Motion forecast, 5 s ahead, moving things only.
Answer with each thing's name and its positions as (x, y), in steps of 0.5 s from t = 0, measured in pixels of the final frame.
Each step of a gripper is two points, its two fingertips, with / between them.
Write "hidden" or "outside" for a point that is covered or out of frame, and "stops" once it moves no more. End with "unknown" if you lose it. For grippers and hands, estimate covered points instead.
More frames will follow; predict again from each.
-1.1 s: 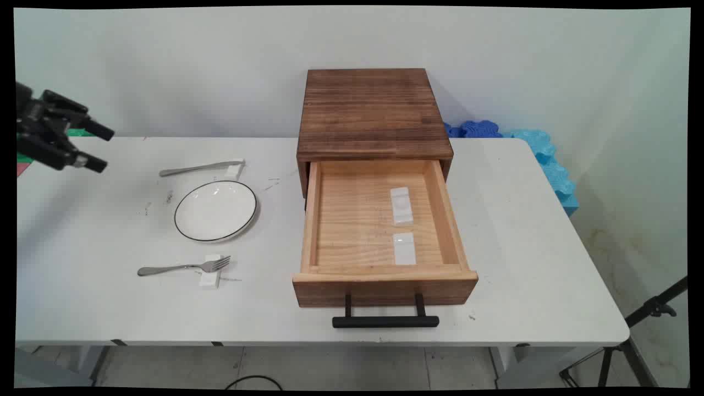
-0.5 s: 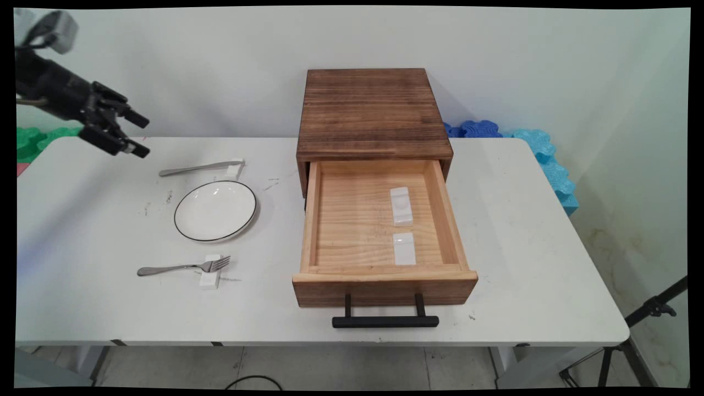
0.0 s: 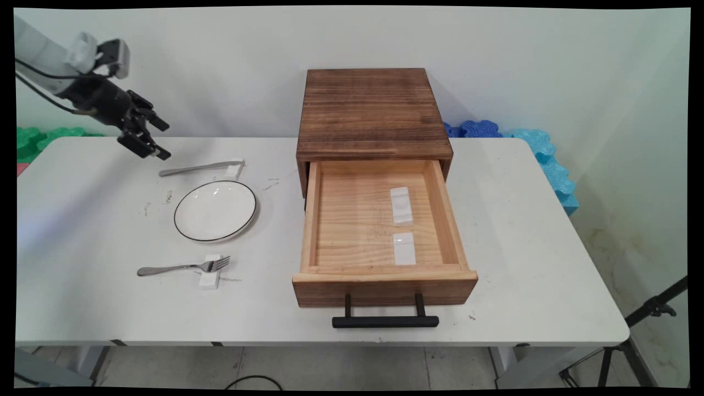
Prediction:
silver table knife: (201, 167) (201, 167) (201, 167) (201, 167) (201, 167) (201, 167) (201, 167) (201, 167) (199, 166) (195, 154) (200, 143)
black robot gripper: (169, 156)/(167, 129) (181, 163)/(182, 136) (192, 169)/(195, 143) (198, 173)/(202, 148) (201, 175)/(206, 151) (202, 176)/(208, 152) (201, 176)/(207, 153) (203, 171)/(205, 164) (202, 169)/(203, 164) (197, 158)/(199, 153) (202, 148)/(204, 142)

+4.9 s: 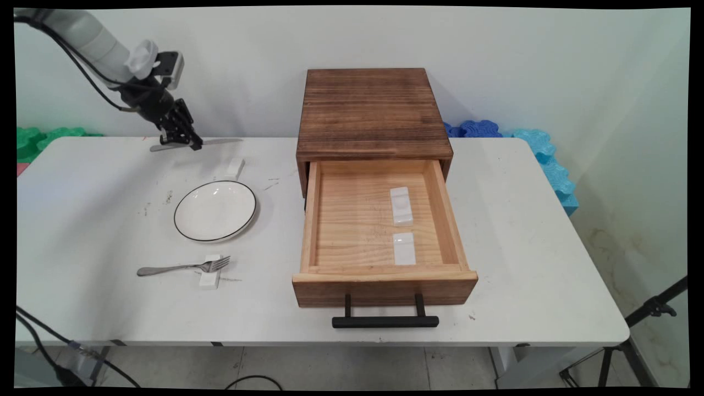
silver table knife: (196, 143) (224, 142) (253, 142) (282, 142) (318, 153) (345, 162) (359, 169) (374, 176) (379, 183) (381, 191) (382, 196)
black robot gripper: (198, 148)/(200, 142) (225, 148)/(228, 142) (252, 148)/(255, 141) (280, 149)/(283, 142) (316, 160)/(319, 153) (343, 169)/(345, 161) (358, 175)/(359, 168) (373, 181)/(374, 175) (379, 188)/(380, 182) (381, 195)/(381, 189) (382, 200)/(382, 194)

